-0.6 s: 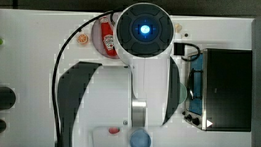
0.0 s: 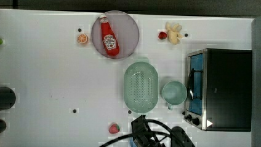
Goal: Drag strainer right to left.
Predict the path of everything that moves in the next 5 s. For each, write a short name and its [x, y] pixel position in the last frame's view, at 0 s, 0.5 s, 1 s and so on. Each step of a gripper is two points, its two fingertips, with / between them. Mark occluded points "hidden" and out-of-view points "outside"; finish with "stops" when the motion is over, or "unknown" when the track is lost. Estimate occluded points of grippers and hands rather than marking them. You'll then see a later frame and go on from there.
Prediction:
green oval strainer: [141, 87] [141, 87] [141, 87] [141, 87] [135, 87] [128, 87] [124, 86] [111, 84] [95, 83] [78, 82] [69, 83]
gripper: outside/[142, 124] [150, 118]/[141, 96] [135, 105]/[129, 88] [131, 94]/[129, 77] [128, 99]/[127, 83] [121, 96]/[119, 80] [111, 95]/[110, 79] [100, 95]/[100, 79] [84, 92]/[85, 76] [72, 93]/[72, 76] [59, 93]/[60, 76]

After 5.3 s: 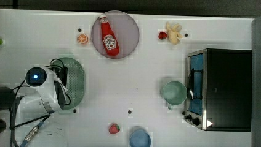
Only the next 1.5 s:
green oval strainer: [66, 83] [58, 80] [56, 82] [57, 82]
gripper: [57, 92]/[58, 76] [49, 89]/[50, 73] [51, 98]/[51, 82] [58, 81]/[50, 61]

